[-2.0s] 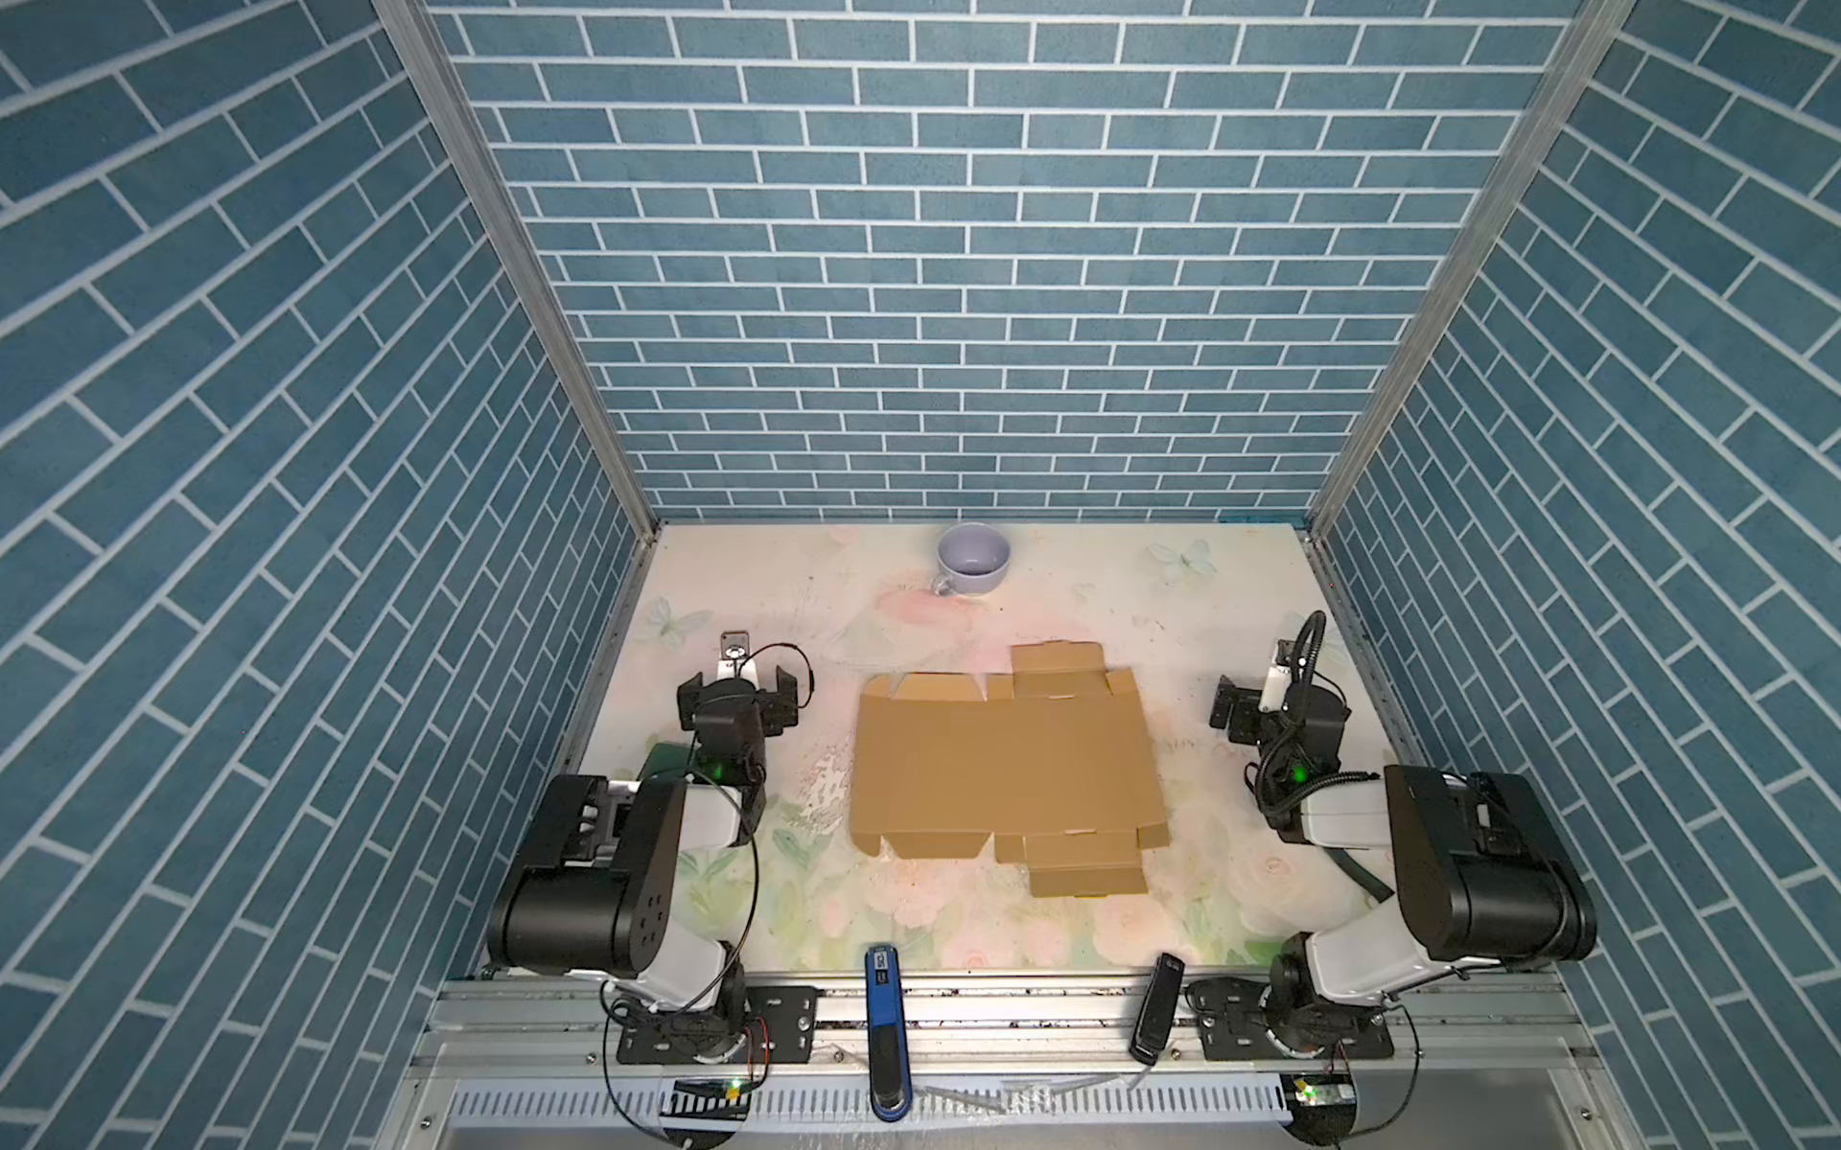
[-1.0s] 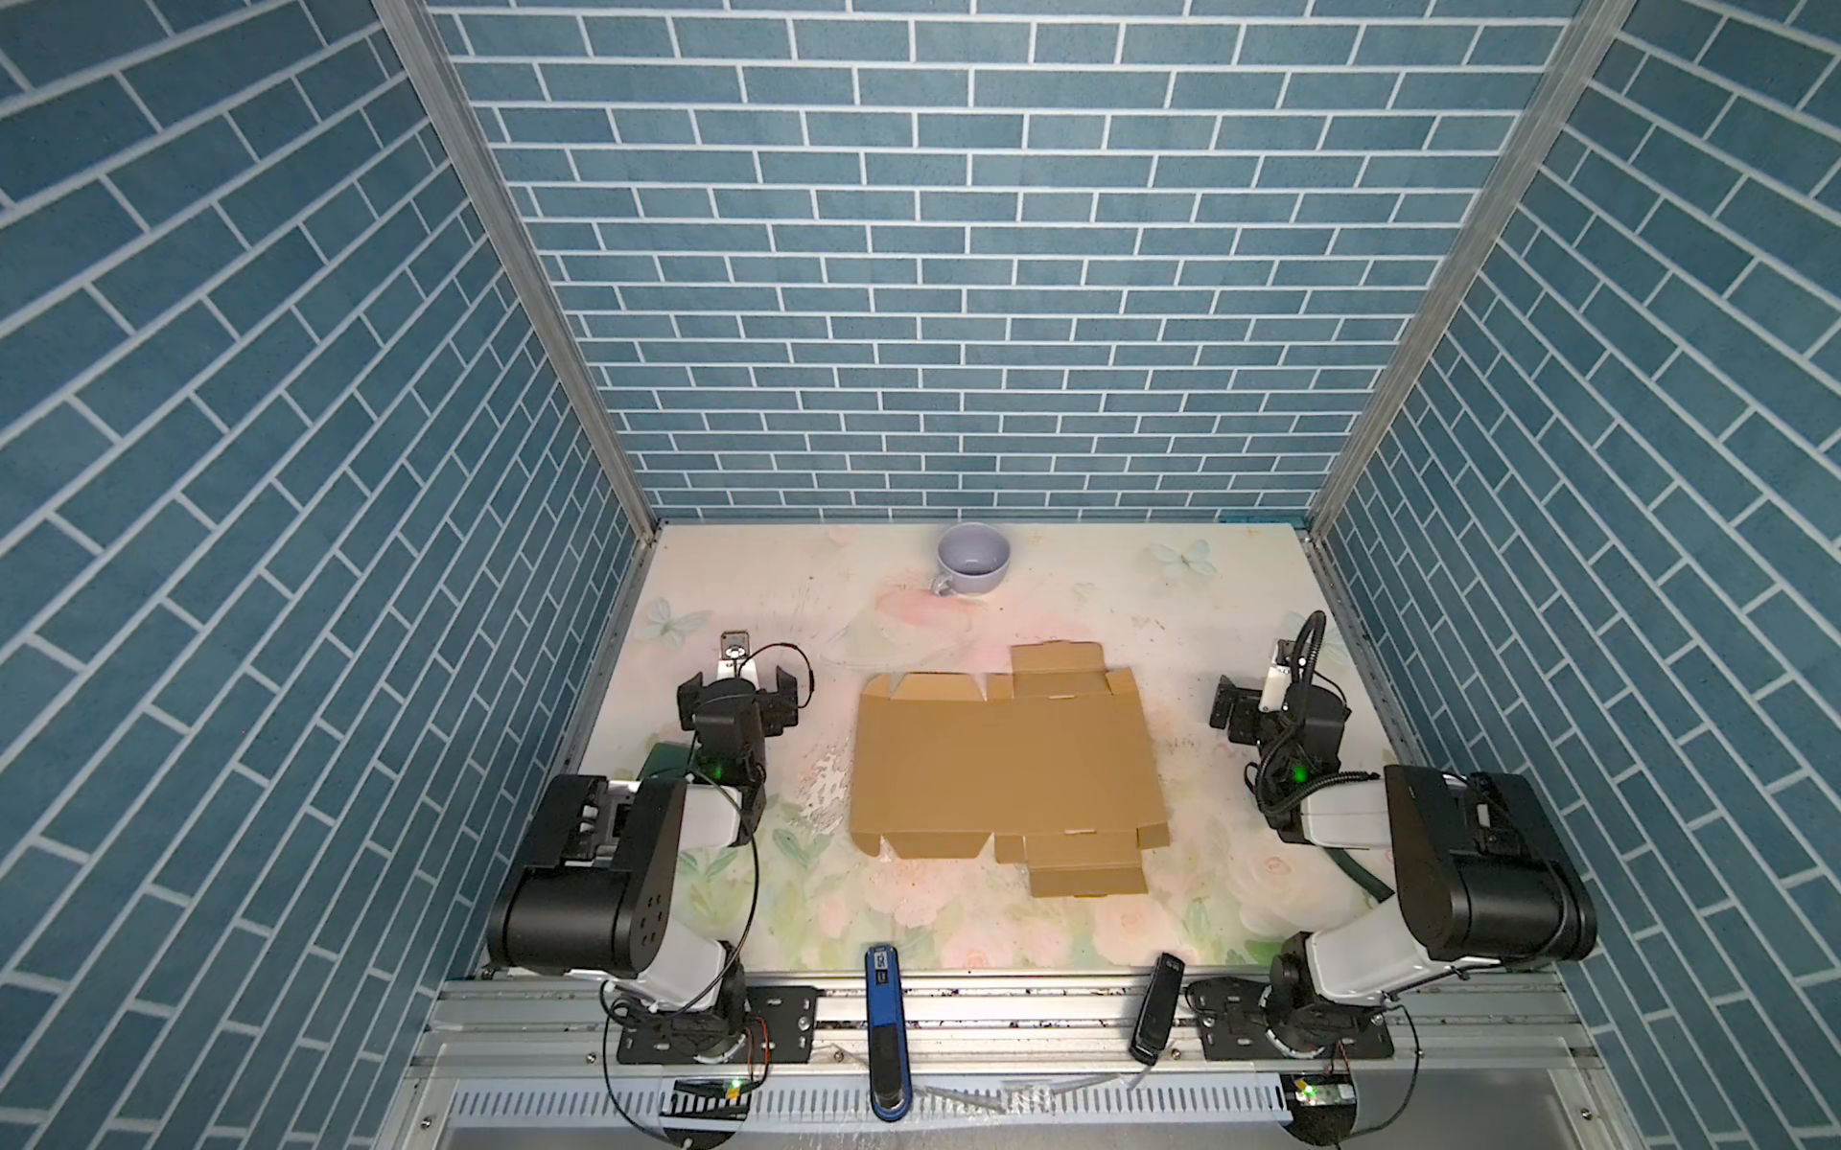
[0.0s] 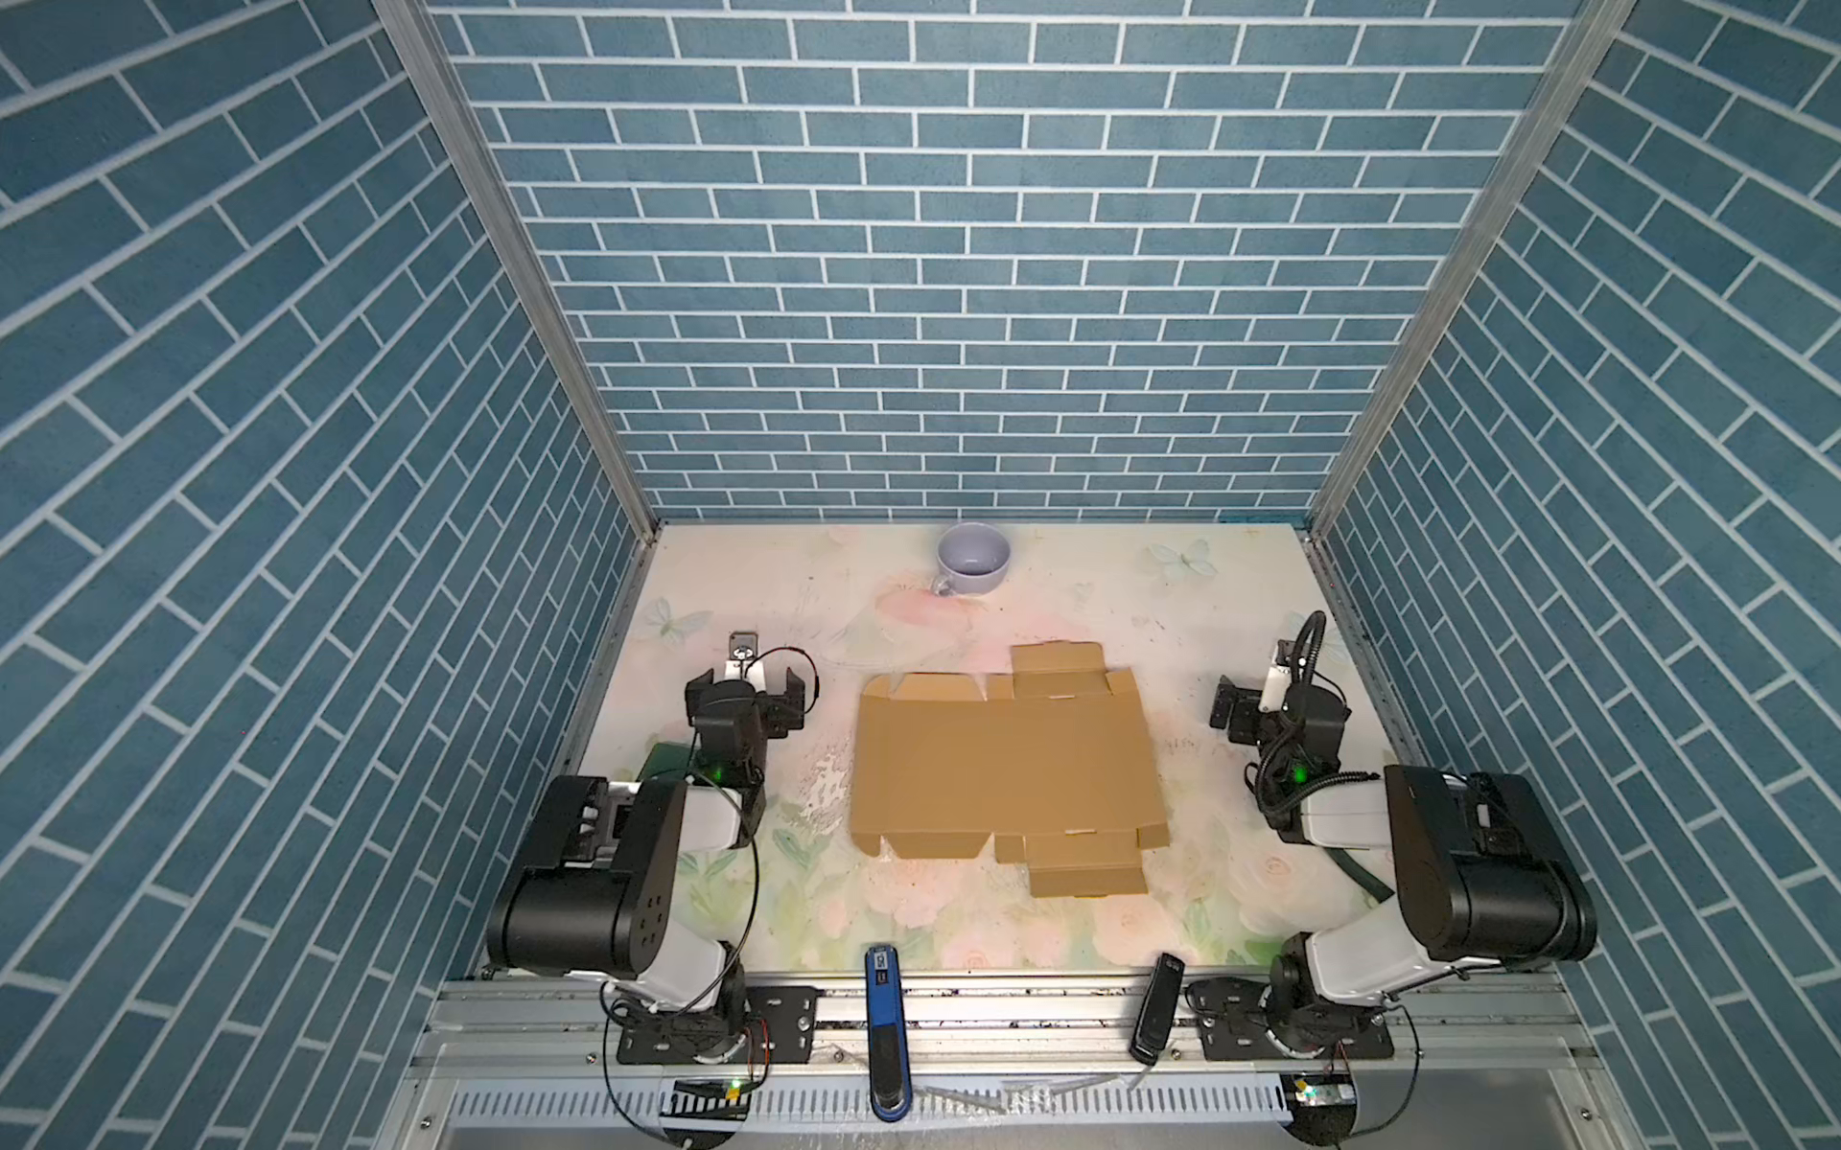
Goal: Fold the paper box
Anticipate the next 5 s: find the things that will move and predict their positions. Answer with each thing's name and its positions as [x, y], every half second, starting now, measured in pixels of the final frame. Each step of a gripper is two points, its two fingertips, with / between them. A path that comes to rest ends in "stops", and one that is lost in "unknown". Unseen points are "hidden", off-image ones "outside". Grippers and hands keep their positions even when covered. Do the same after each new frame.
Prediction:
robot's left gripper: [715, 672]/[785, 672] [691, 642]/[762, 618] [790, 675]/[859, 662] [842, 712]/[912, 711] [879, 736]/[947, 740] [886, 735]/[953, 739] [887, 699]/[955, 712] [906, 665]/[963, 702] [933, 669]/[961, 700] stops
robot's right gripper: [1226, 680]/[1295, 689] [1243, 637]/[1314, 654] [1184, 702]/[1235, 715] [1152, 723]/[1196, 733] [1141, 727]/[1178, 736] [1137, 731]/[1172, 740] [1142, 748]/[1176, 759] stops

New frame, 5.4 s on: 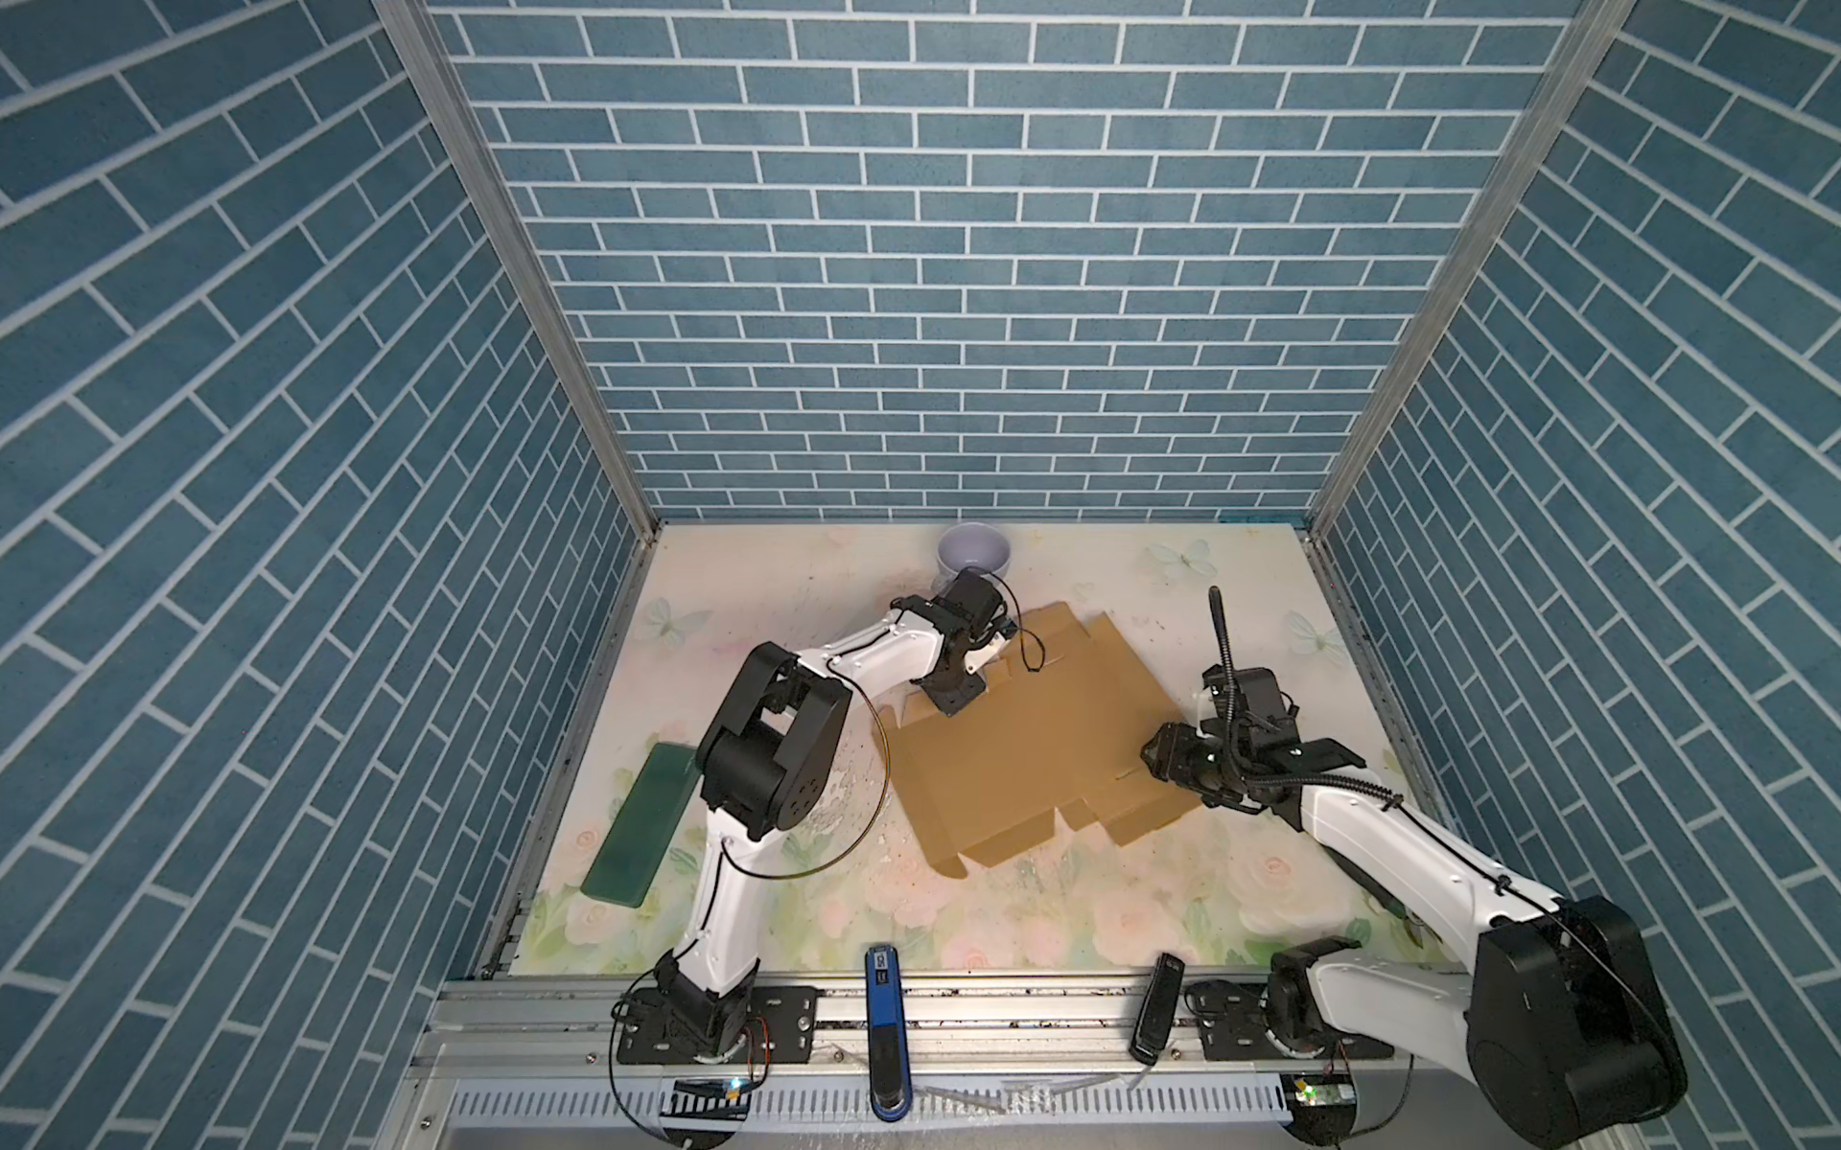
robot's left gripper: [941, 682]/[951, 694] [943, 686]/[946, 691] [941, 694]/[943, 695] [945, 707]/[946, 707] [953, 730]/[953, 730] [952, 774]/[962, 779] [931, 704]/[964, 712] [931, 685]/[963, 689] [947, 662]/[981, 667] [949, 666]/[983, 669] [950, 679]/[980, 680]
robot's right gripper: [1143, 753]/[1177, 765] [1145, 747]/[1179, 760] [1142, 724]/[1175, 736] [1141, 712]/[1173, 723] [1139, 714]/[1170, 725] [1138, 711]/[1169, 722] [1131, 719]/[1162, 730] [1110, 742]/[1139, 750] stops

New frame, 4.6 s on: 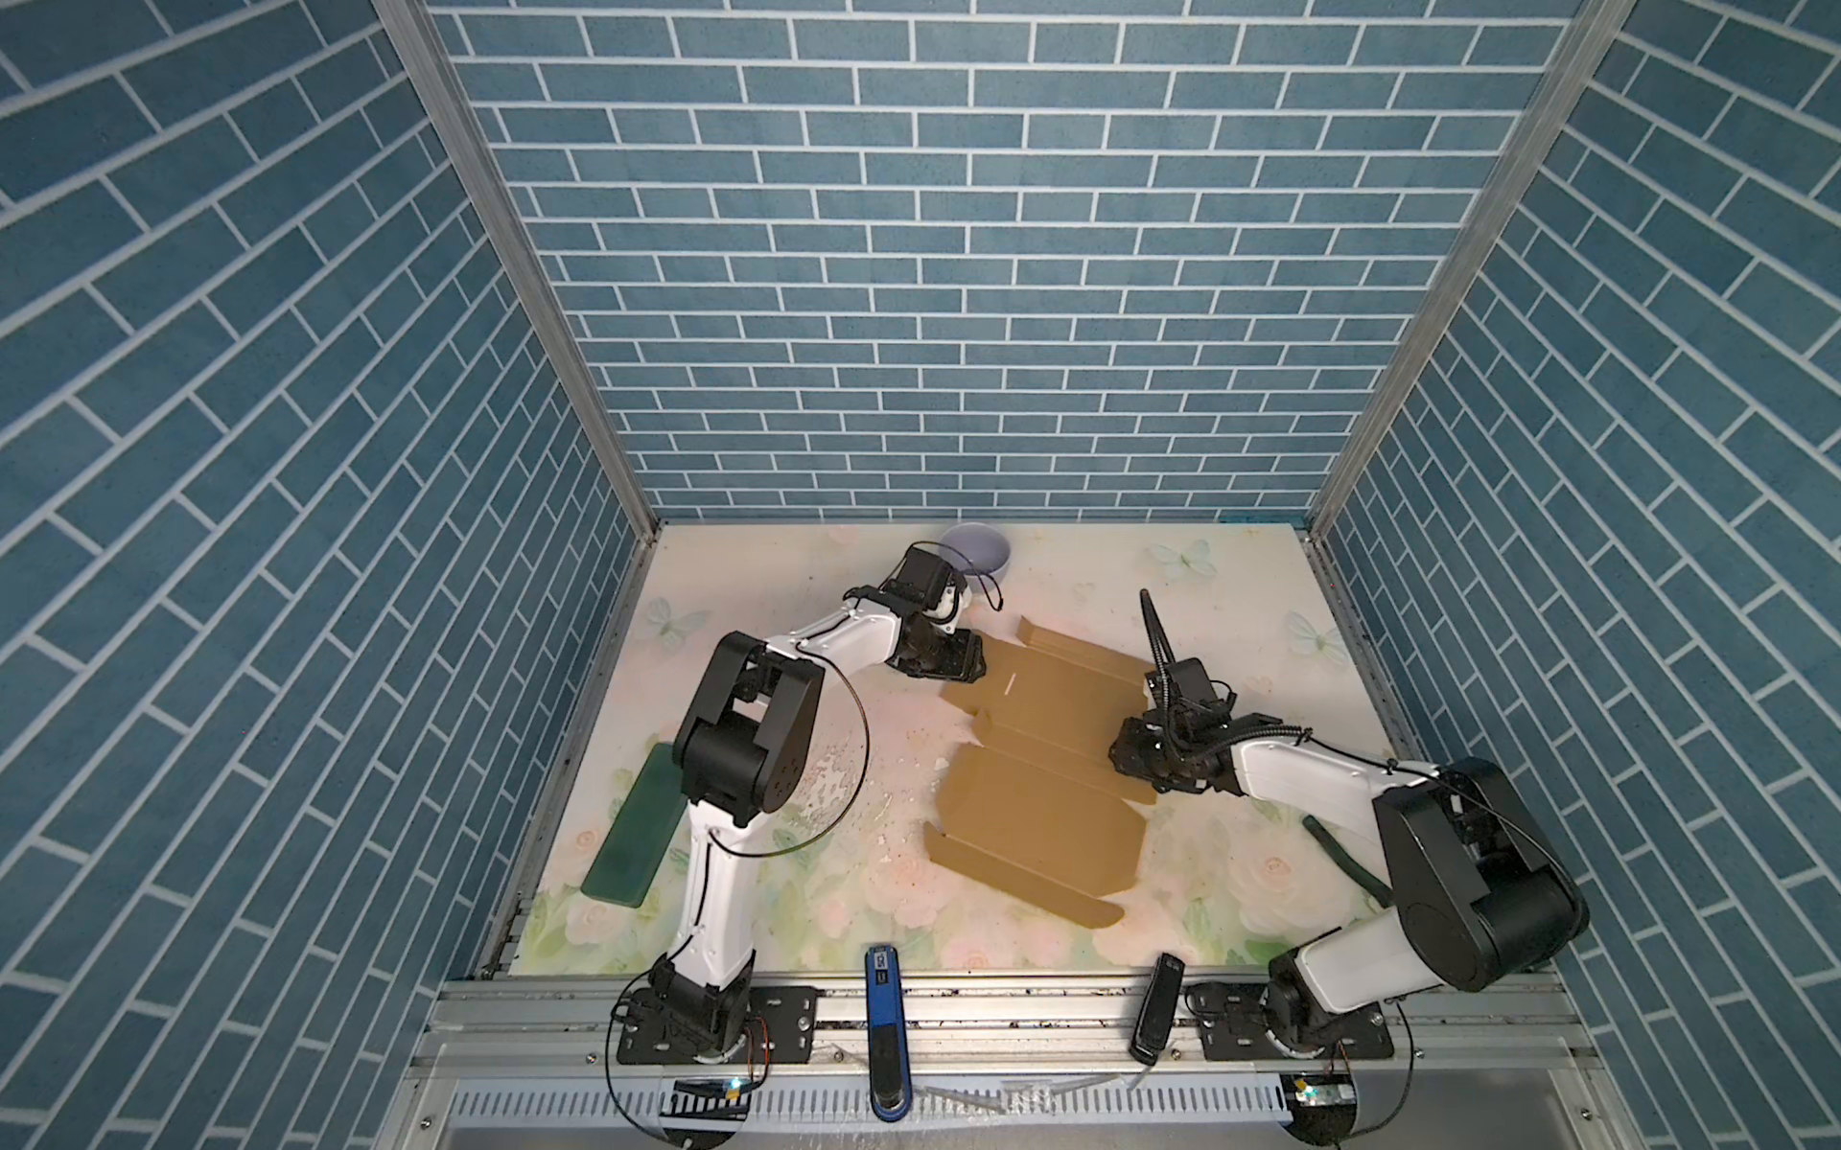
brown cardboard box blank: [1053, 765] [1053, 765] [1053, 765] [1053, 765] [1053, 768] [1036, 782] [1033, 753] [1027, 739] stops
robot's left gripper: [949, 666]/[983, 669] [953, 680]/[982, 681] [975, 693]/[994, 693] [984, 690]/[990, 690] [986, 692]/[987, 692] [954, 714]/[955, 714] stops
robot's right gripper: [1111, 754]/[1134, 761] [1111, 754]/[1133, 760] [1111, 753]/[1133, 760] [1111, 753]/[1133, 760] [1118, 756]/[1141, 763] [1124, 714]/[1153, 723] [1115, 658]/[1144, 678] [1094, 622]/[1117, 660] [1053, 593]/[1071, 634] [1044, 586]/[1058, 628] [1040, 589]/[1050, 630]

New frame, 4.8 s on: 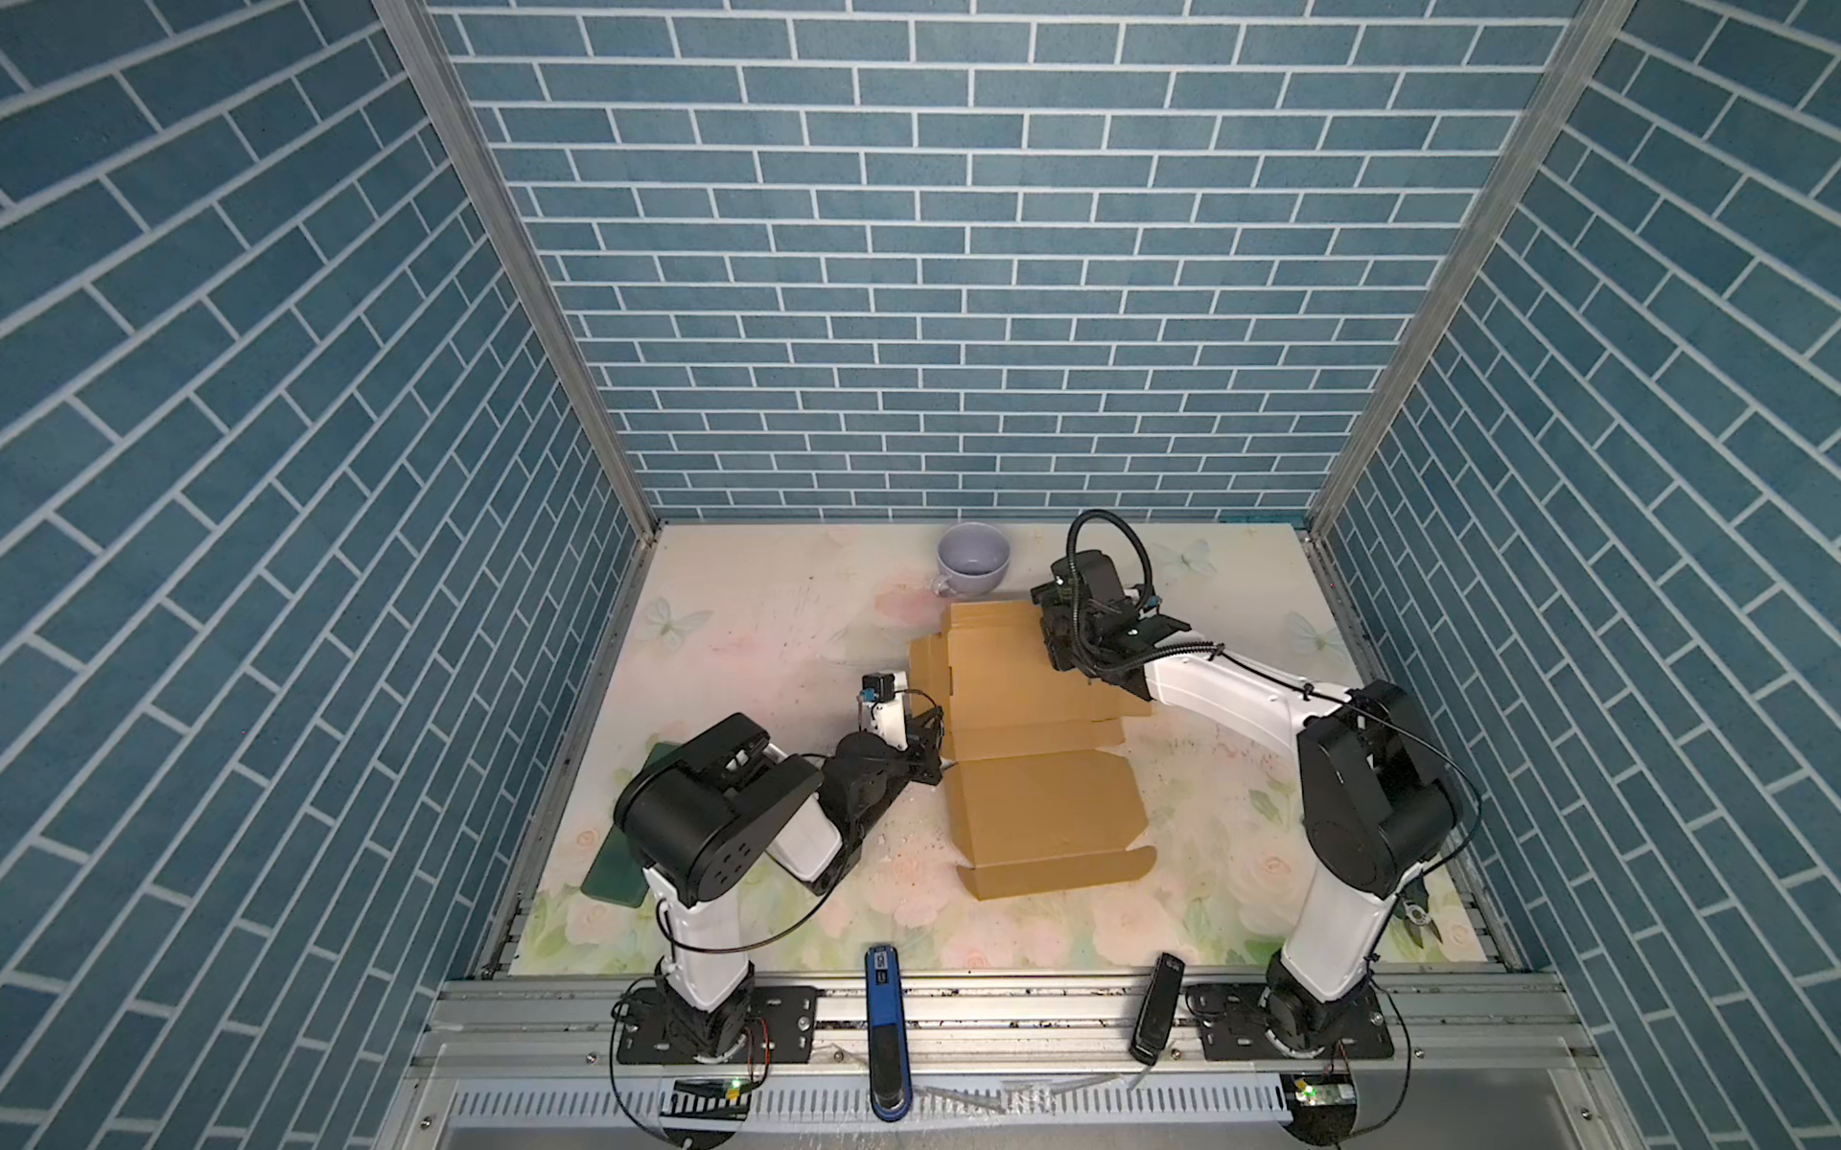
brown cardboard box blank: [1033, 739] [1034, 738] [1035, 736] [1036, 736] [1036, 736] [1039, 734] [1046, 733] [1047, 733] [1049, 731] [1059, 726] [1069, 722]

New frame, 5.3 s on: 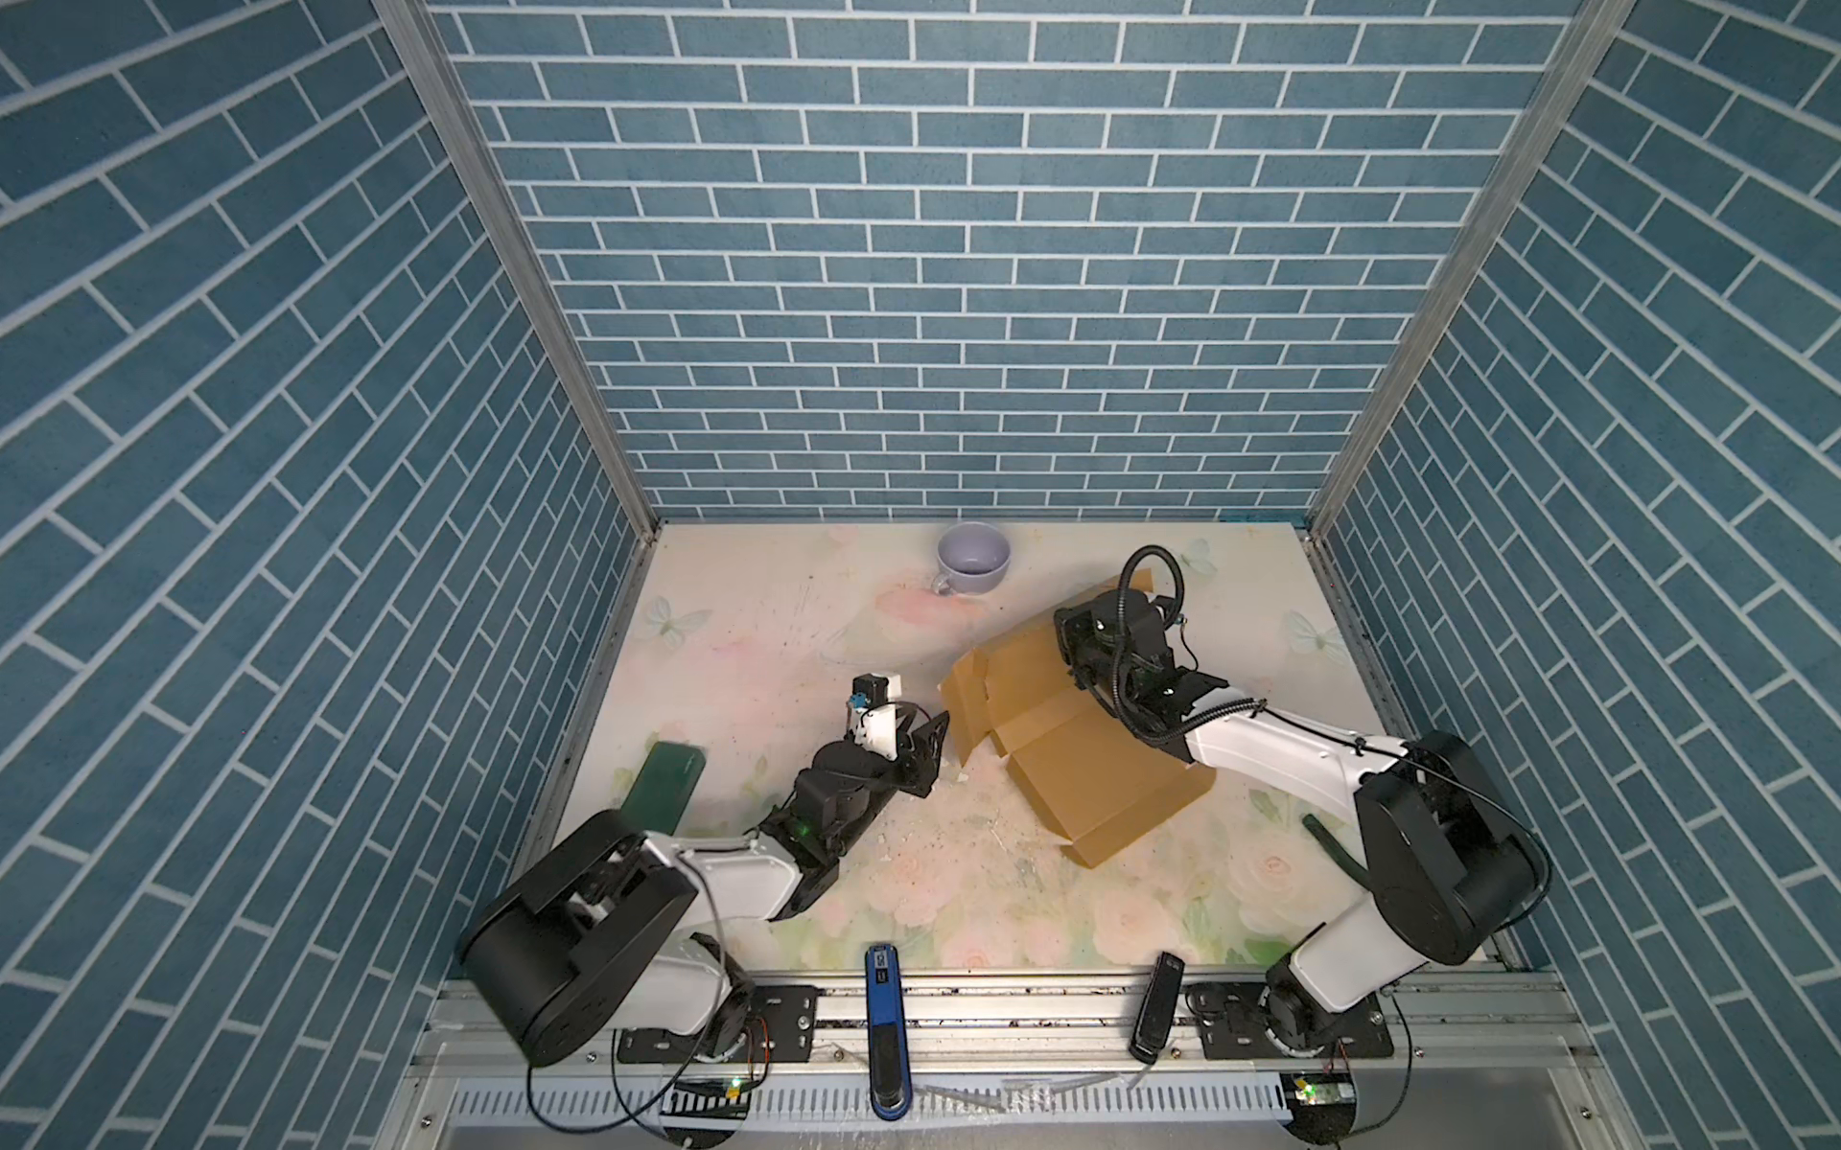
brown cardboard box blank: [1076, 719] [1079, 724] [1079, 724] [1081, 725] [1092, 730] [1101, 733] [1106, 733] [1108, 738] [1114, 743] [1120, 749] [1125, 754]
robot's left gripper: [918, 709]/[947, 717] [887, 727]/[923, 736] [907, 738]/[941, 749] [940, 735]/[970, 746] [970, 735]/[999, 749] [983, 745]/[1014, 762] [993, 747]/[1025, 764] [1001, 755]/[1036, 771] [1015, 766]/[1053, 780] stops
robot's right gripper: [1059, 613]/[1059, 613] [1052, 628]/[1052, 628] [1044, 632]/[1044, 632] [1047, 635]/[1047, 636] [1054, 647]/[1054, 647] [1057, 650]/[1057, 650] [1064, 654]/[1064, 654] [1062, 659]/[1062, 659] [1074, 667]/[1074, 667] [1087, 675]/[1087, 675] [1097, 681]/[1097, 681]

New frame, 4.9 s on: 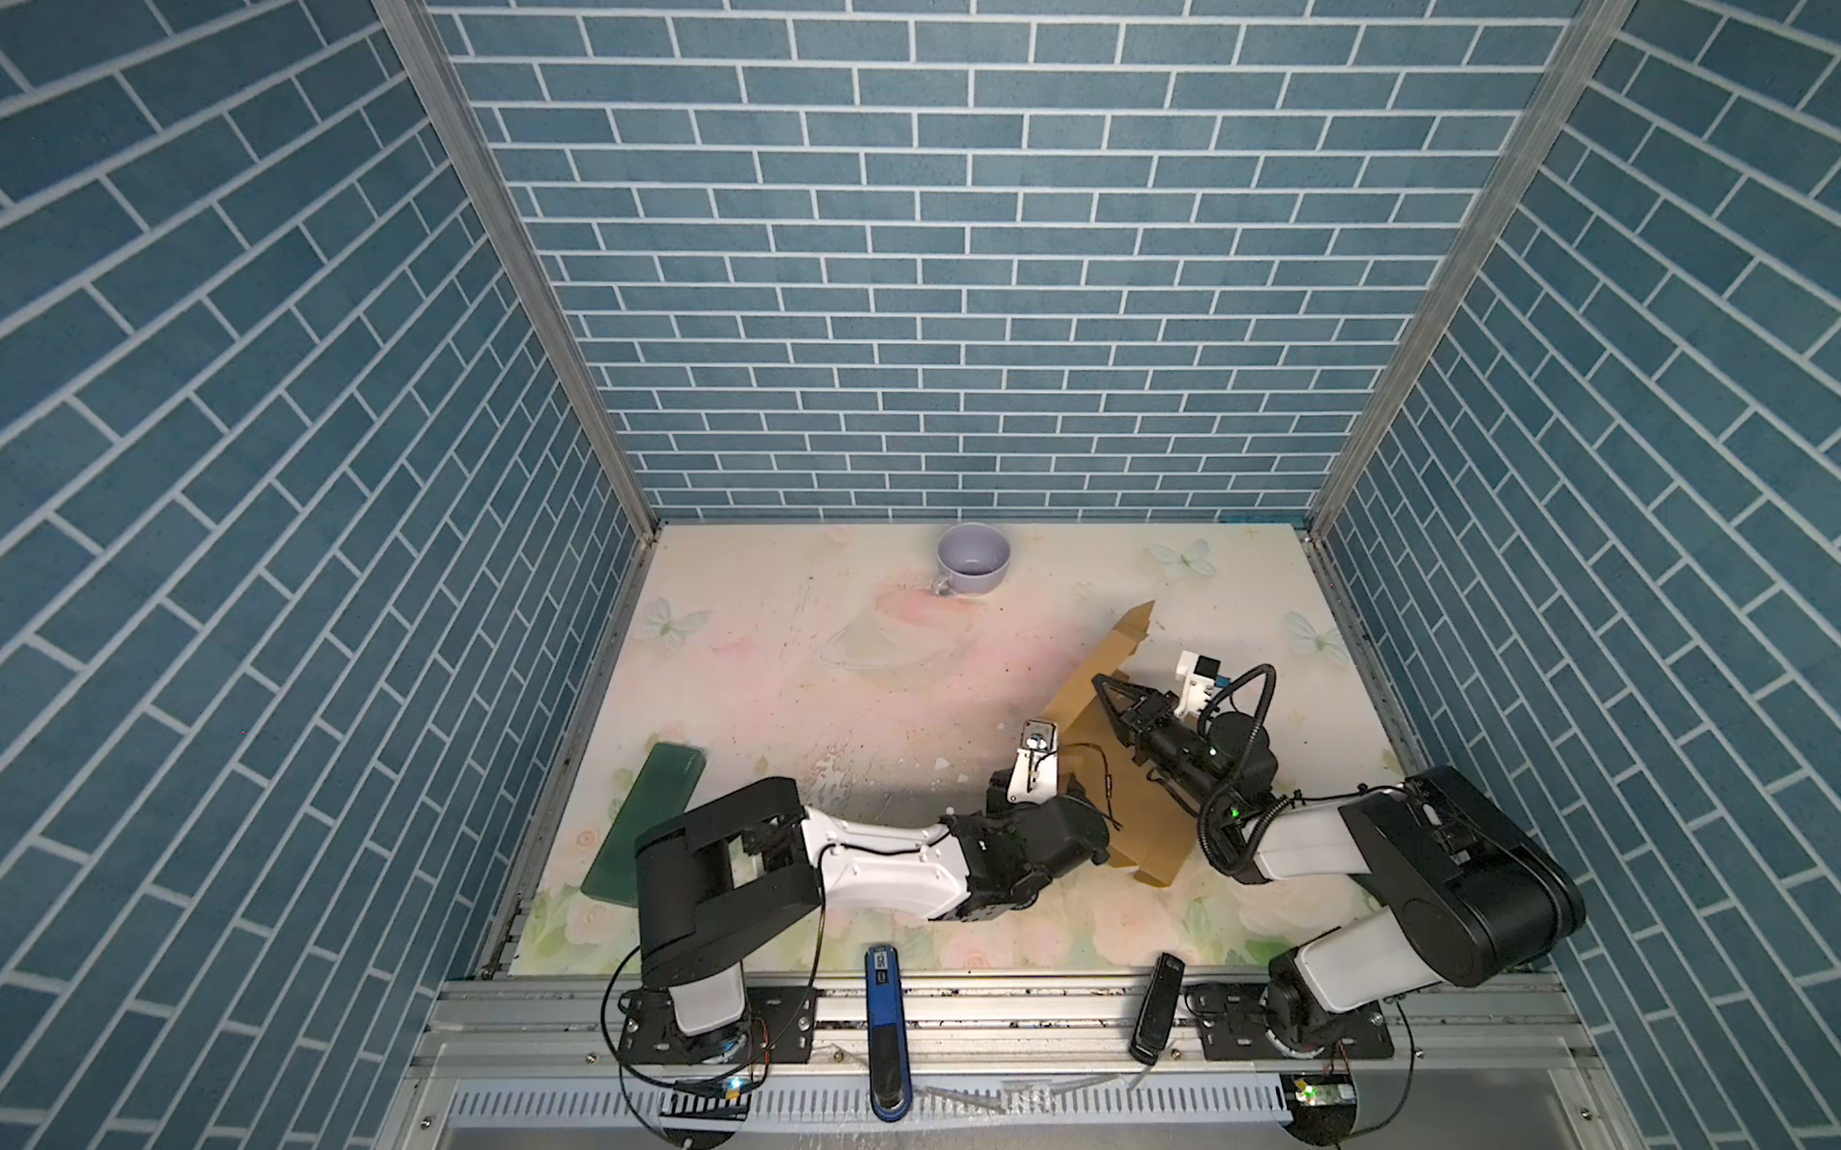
brown cardboard box blank: [1125, 753] [1128, 759] [1130, 762] [1135, 769] [1134, 776] [1116, 777] [1079, 779] [1066, 787] [1058, 784] stops
robot's left gripper: [1024, 768]/[1070, 777] [1021, 770]/[1064, 775] [1024, 767]/[1055, 770] [1025, 765]/[1042, 766] [1015, 752]/[1028, 753] [991, 740]/[1003, 741] [967, 741]/[978, 744] [966, 743]/[975, 746] [962, 737]/[972, 741] [961, 727]/[974, 731] [956, 719]/[974, 724]
robot's right gripper: [1096, 680]/[1096, 680] [1100, 684]/[1100, 684] [1104, 686]/[1104, 686] [1108, 688]/[1108, 688] [1114, 697]/[1116, 700] [1123, 699]/[1130, 711] [1136, 695]/[1145, 706] [1081, 652]/[1092, 658] [1053, 646]/[1060, 650] stops

